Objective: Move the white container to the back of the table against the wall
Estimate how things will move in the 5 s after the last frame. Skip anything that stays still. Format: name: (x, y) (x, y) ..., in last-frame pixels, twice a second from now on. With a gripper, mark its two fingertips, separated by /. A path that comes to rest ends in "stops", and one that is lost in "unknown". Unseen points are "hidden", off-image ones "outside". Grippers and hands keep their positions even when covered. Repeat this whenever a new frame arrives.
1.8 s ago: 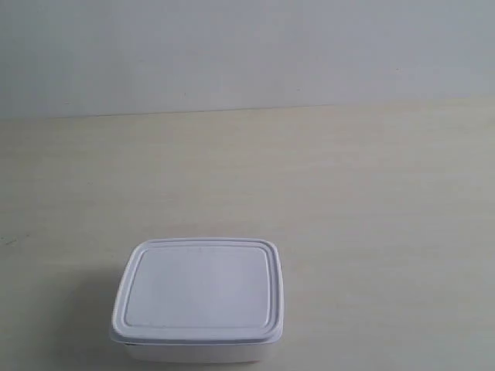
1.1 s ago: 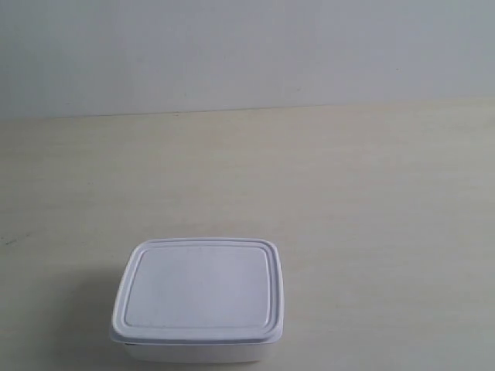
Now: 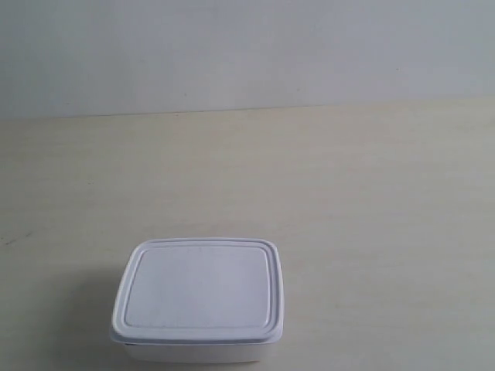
robot's left gripper: outside outside outside outside outside outside outside (32, 105)/(33, 104) (155, 254)/(155, 254) (112, 336)/(112, 336) outside
robot's right gripper: outside outside outside (473, 107)/(473, 107) (371, 183)/(371, 182) (296, 186)/(297, 186) (246, 254)/(247, 253) (247, 263)/(248, 262) (236, 287)/(237, 287) (247, 322)/(248, 321) (252, 358)/(253, 357)

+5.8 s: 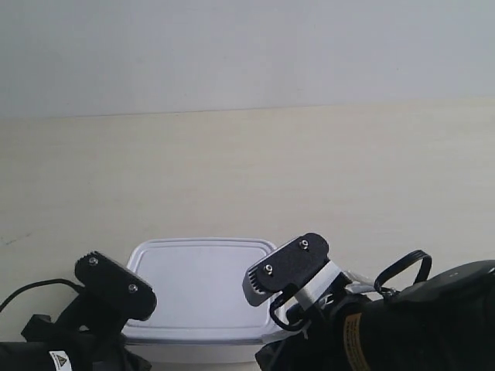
white lidded container: (198, 299) (202, 291) (214, 275) (220, 257) (225, 238) (232, 224) (235, 212) (241, 203) (244, 195) (244, 184) (246, 174)
robot's left gripper: outside (143, 359)/(143, 359) (161, 334)/(161, 334) (161, 303)/(161, 303) (172, 276)/(173, 277) (178, 265)/(179, 265) (184, 248)/(185, 249) (198, 242)/(199, 242) (208, 231)/(208, 231) (206, 213)/(206, 214) (208, 202)/(209, 202)
robot's right gripper: (258, 365)/(258, 365) (257, 342)/(257, 342) (259, 335)/(260, 334) (267, 307)/(267, 307) (260, 284)/(260, 284) (273, 261)/(274, 260) (276, 246)/(277, 246) (290, 233)/(290, 233) (277, 229)/(277, 229) (275, 215)/(276, 214) (280, 204)/(281, 204)

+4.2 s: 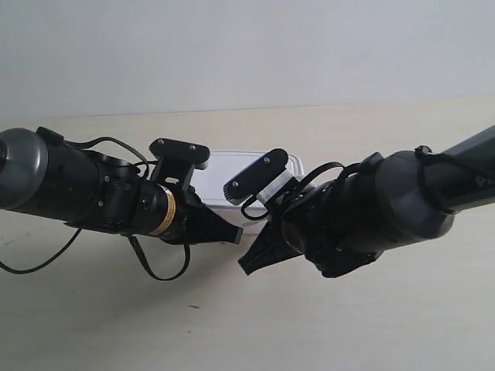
white lidded container: (246, 192) (243, 179) (247, 171) (249, 162) (251, 154) (249, 147) (248, 141) (247, 134) (246, 130) (246, 127) (248, 126)
robot's left gripper: (212, 228)/(212, 228) (202, 207)/(203, 207) (212, 202)/(212, 202) (218, 195)/(218, 195) (227, 183)/(227, 183) (226, 177)/(226, 177) (223, 169)/(223, 169) (222, 160)/(223, 160) (211, 151)/(211, 151) (213, 153)/(213, 153) (229, 159)/(229, 159)
robot's right gripper: (281, 226)/(282, 226) (273, 207)/(273, 206) (276, 198)/(276, 198) (272, 190)/(272, 189) (278, 180)/(279, 180) (268, 172)/(269, 171) (275, 167)/(275, 166) (266, 159)/(266, 158) (287, 152)/(287, 152) (276, 143)/(277, 143) (286, 143)/(286, 142)

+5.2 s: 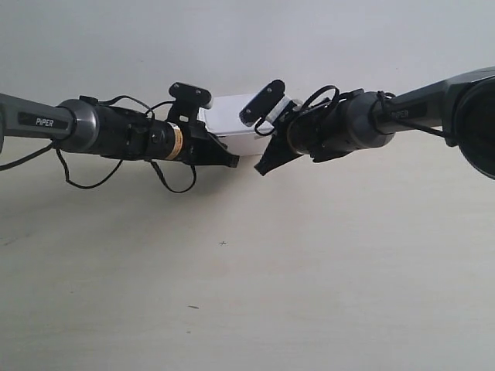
white lidded container: (249, 125) (245, 123) (244, 119) (243, 116) stops
robot's left gripper: (227, 152)/(227, 152) (219, 145)/(220, 145) (218, 142)/(218, 143) (218, 138)/(218, 138) (217, 132)/(217, 132) (217, 134)/(217, 134) (217, 136)/(218, 136) (216, 138)/(216, 138) (214, 135)/(214, 135) (211, 136)/(211, 136) (202, 138)/(202, 138)
robot's right gripper: (279, 141)/(280, 141) (274, 145)/(275, 145) (270, 137)/(270, 137) (267, 133)/(267, 133) (264, 131)/(264, 131) (262, 130)/(262, 130) (265, 129)/(265, 129) (267, 130)/(267, 130) (263, 130)/(263, 129) (270, 137)/(270, 137) (281, 140)/(281, 139)

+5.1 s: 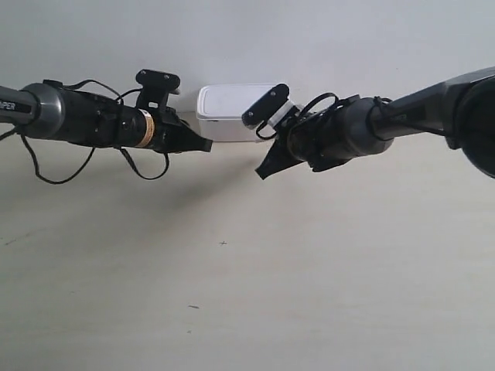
robot's left gripper: (198, 140)/(198, 140) (184, 131)/(184, 131) (172, 147)/(172, 147) (106, 206)/(106, 207) (52, 245)/(52, 245) (33, 275)/(34, 275) (16, 289)/(17, 289) (21, 293)/(21, 293) outside outside outside
robot's right gripper: (285, 144)/(286, 143) (323, 132)/(324, 132) (355, 131)/(355, 131) (388, 165)/(389, 165) (468, 201)/(468, 201) (492, 280)/(492, 280) (486, 294)/(486, 293) (485, 294)/(485, 293) (488, 287)/(488, 287) outside outside

